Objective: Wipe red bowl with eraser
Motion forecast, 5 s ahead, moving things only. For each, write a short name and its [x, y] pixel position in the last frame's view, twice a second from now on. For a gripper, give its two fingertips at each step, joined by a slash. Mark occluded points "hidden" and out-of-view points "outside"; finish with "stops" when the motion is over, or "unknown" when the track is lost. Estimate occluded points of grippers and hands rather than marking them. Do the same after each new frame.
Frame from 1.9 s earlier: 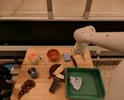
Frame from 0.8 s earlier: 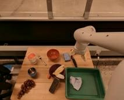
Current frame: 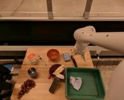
robot's right gripper: [72, 55]/[86, 60] [72, 55]/[86, 60] [69, 55]/[83, 60] [58, 60]/[72, 62] [54, 67]/[68, 68] [52, 70]/[67, 70] [51, 72]/[66, 72] [49, 77]/[64, 79] [47, 82]/[62, 83] [49, 83]/[63, 86] [50, 84]/[63, 88]

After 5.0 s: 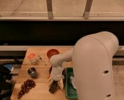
dark rectangular eraser: [54, 86] [54, 86] [54, 86] [54, 86] [54, 87] [53, 86] [56, 77] [61, 66] [65, 59] [65, 58] [62, 56]
robot's right gripper: [50, 84]/[63, 88] [49, 84]/[63, 89] [49, 84]/[62, 89] [51, 82]/[64, 87] [52, 83]/[62, 86] [55, 85]/[57, 85] [58, 76]/[59, 77] [64, 64]/[65, 64] [69, 58]/[70, 58] [69, 57]/[70, 58] [65, 55]/[66, 55]

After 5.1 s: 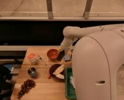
dark rectangular eraser: [61, 55] [59, 54] [58, 53] [57, 51] [56, 50] [54, 52] [51, 53] [50, 53] hidden hidden [50, 53]
robot's right gripper: [64, 54]/[65, 55] [61, 53]/[62, 53] [62, 53]/[63, 53] [60, 49]/[60, 49] [59, 48]/[59, 48] [56, 48]/[57, 48] [53, 51]/[54, 51] [53, 51]/[54, 51] [54, 51]/[54, 51] [56, 50]/[56, 50] [54, 50]/[55, 50]

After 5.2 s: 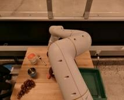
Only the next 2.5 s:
dark rectangular eraser: [50, 53] hidden hidden hidden [51, 51] [52, 50]
robot's right gripper: [53, 50]/[54, 50] [55, 51]/[56, 51] [57, 51]/[58, 51] [53, 48]/[54, 48] [54, 49]/[54, 49] [54, 48]/[55, 48]

